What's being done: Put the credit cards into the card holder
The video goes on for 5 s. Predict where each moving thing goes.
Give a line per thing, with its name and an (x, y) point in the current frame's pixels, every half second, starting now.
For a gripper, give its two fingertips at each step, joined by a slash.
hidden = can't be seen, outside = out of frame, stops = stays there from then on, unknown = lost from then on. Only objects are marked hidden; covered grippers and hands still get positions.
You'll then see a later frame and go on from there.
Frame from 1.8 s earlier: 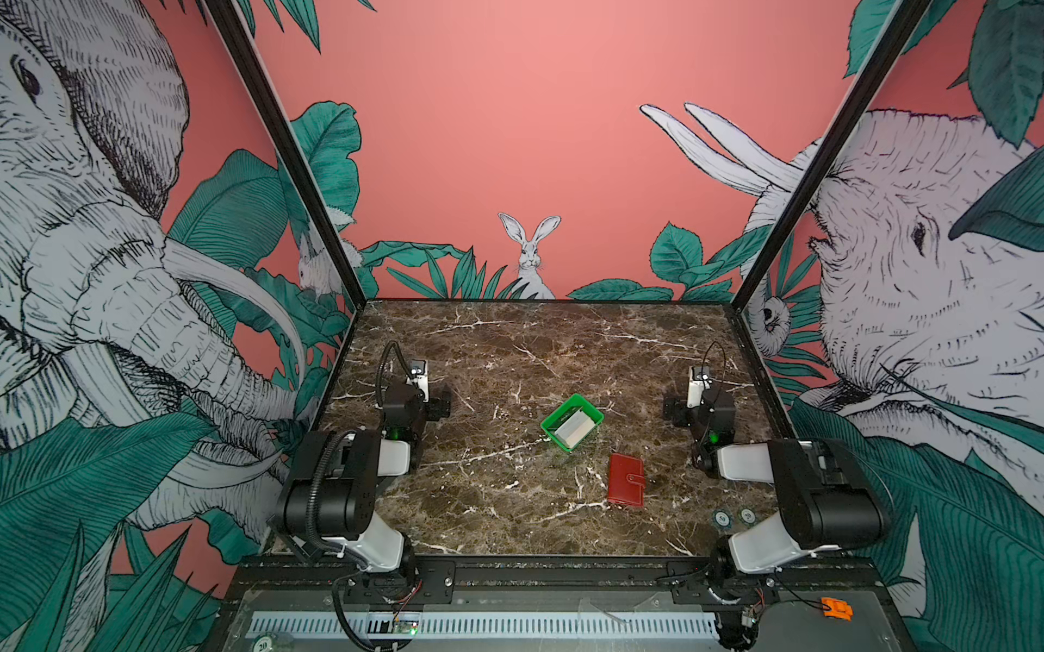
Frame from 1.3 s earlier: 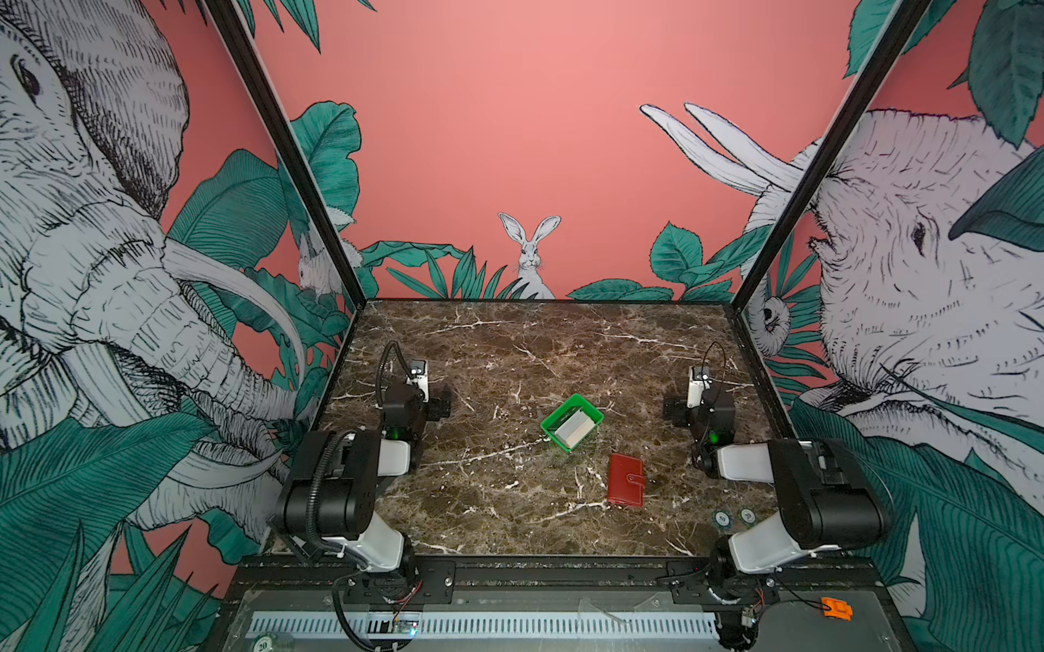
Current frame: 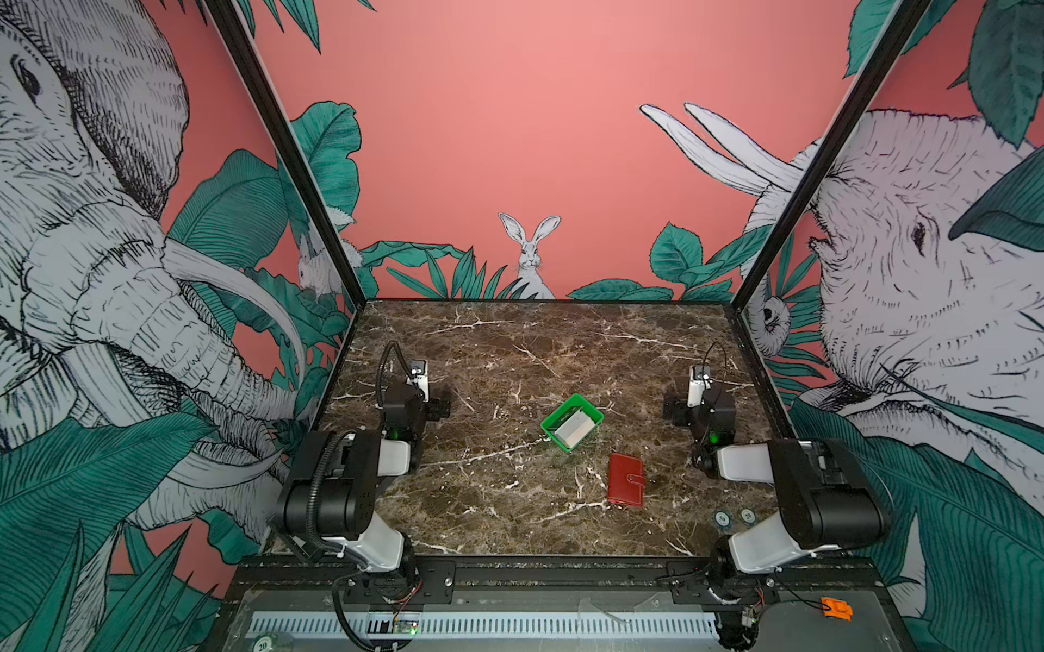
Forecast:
robot's left gripper: (406, 383)/(444, 386) (405, 385)/(444, 388) (398, 373)/(439, 373) (448, 393)/(484, 393) (488, 422)/(520, 416) (514, 429)/(542, 424) (521, 423)/(549, 414) (520, 418)/(547, 410) (523, 435)/(549, 427) (538, 441)/(563, 436) (539, 439)/(563, 434)
robot's right gripper: (668, 391)/(707, 391) (670, 392)/(709, 393) (680, 376)/(722, 379) (664, 371)/(704, 380) (620, 418)/(655, 423) (605, 443)/(626, 448) (591, 439)/(598, 442) (577, 412)/(583, 414) (614, 433)/(626, 434) (630, 467)/(644, 467) (626, 477)/(641, 478)

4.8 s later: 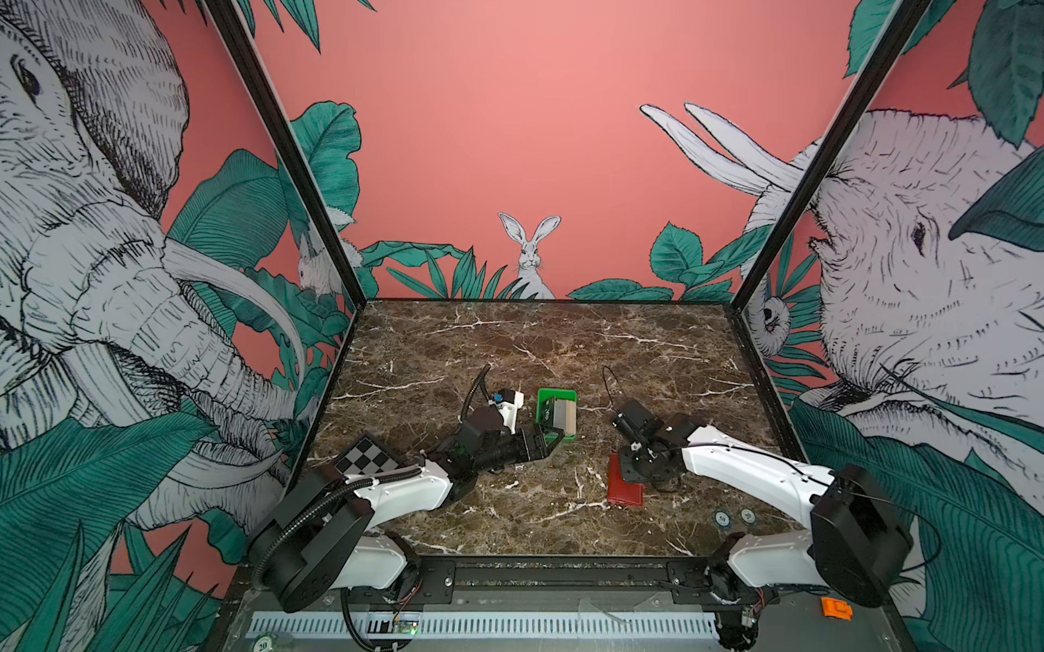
red card holder: (625, 479) (621, 479) (579, 479) (563, 479) stops
robot's left gripper: (539, 439)/(563, 434) (539, 439)/(563, 434) (519, 452)/(544, 447) (515, 478)/(538, 472) (520, 484)/(542, 477) (531, 480)/(550, 473) (539, 483)/(556, 477) (547, 482)/(563, 476) (557, 479)/(568, 473) stops
robot's right gripper: (627, 473)/(642, 472) (619, 480)/(630, 480) (576, 479)/(585, 478) (564, 460)/(577, 459) (578, 469)/(589, 468) (579, 483)/(590, 483) (576, 478)/(586, 480) stops

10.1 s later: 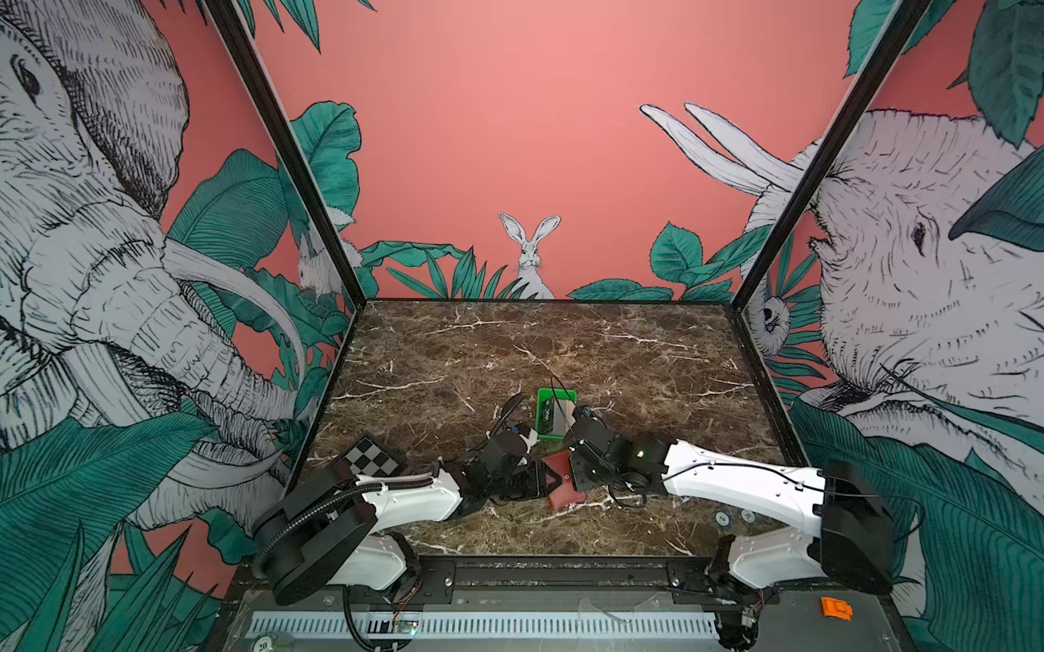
robot's left gripper: (549, 484)/(561, 482) (539, 482)/(565, 477) (537, 484)/(562, 478) (524, 488)/(546, 483) (514, 491)/(534, 485) (513, 490)/(534, 484) (515, 488)/(537, 482) (515, 485)/(536, 479) stops
robot's right gripper: (577, 468)/(579, 467) (572, 462)/(574, 461) (569, 460)/(571, 460) (583, 464)/(589, 463) (564, 463)/(578, 459) (553, 476)/(567, 472) (556, 479)/(570, 474) (556, 477)/(569, 473) (538, 478)/(554, 473) (535, 485)/(553, 479) (532, 490)/(552, 483)

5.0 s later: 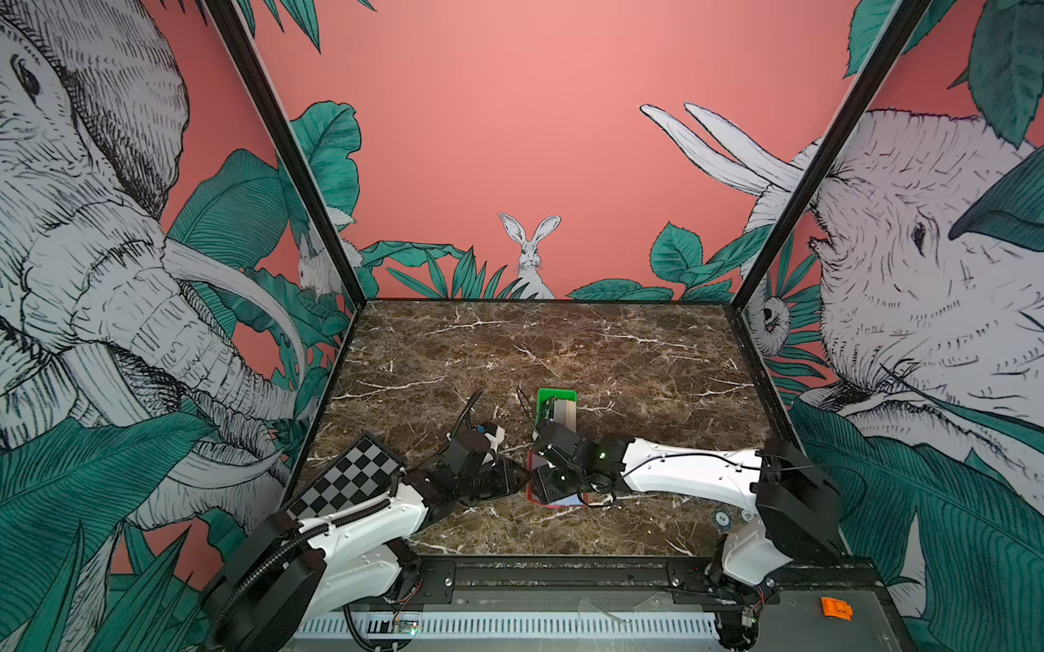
robot's right gripper: (532, 490)/(552, 483) (533, 491)/(554, 484) (541, 494)/(562, 488) (526, 492)/(548, 486) (533, 495)/(556, 489) (564, 490)/(587, 484) (553, 475)/(574, 471) (527, 479)/(529, 478) (528, 483)/(529, 483) (551, 475)/(552, 475) (567, 482)/(569, 482)

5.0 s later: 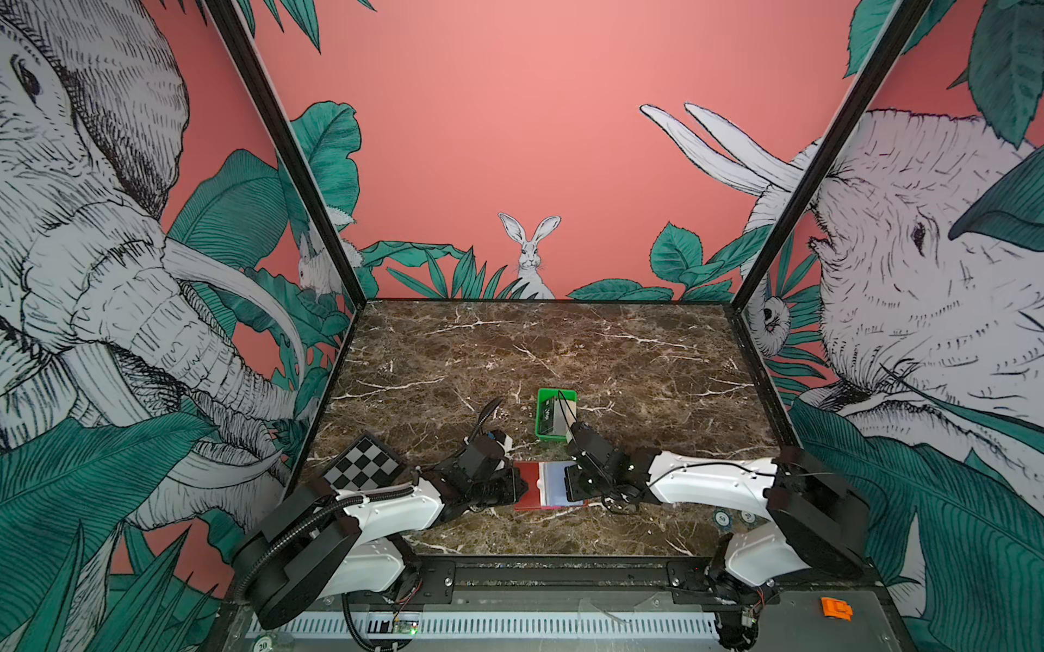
robot's left gripper: (525, 486)/(526, 486) (520, 476)/(523, 476) (516, 479)/(519, 478) (518, 479)/(522, 478) (527, 476)/(532, 475) (504, 485)/(507, 484) (525, 472)/(529, 471) (532, 481)/(538, 481) (525, 487)/(530, 487) (543, 464)/(549, 464) (540, 415)/(546, 416)
robot's right gripper: (567, 482)/(569, 482) (546, 454)/(548, 454) (540, 474)/(542, 474) (534, 477)/(535, 477) (537, 475)/(538, 474) (544, 471)/(545, 471) (553, 461)/(554, 461) (561, 472)/(562, 471) (557, 472)/(559, 471) (570, 449)/(572, 448) (559, 410)/(587, 405)

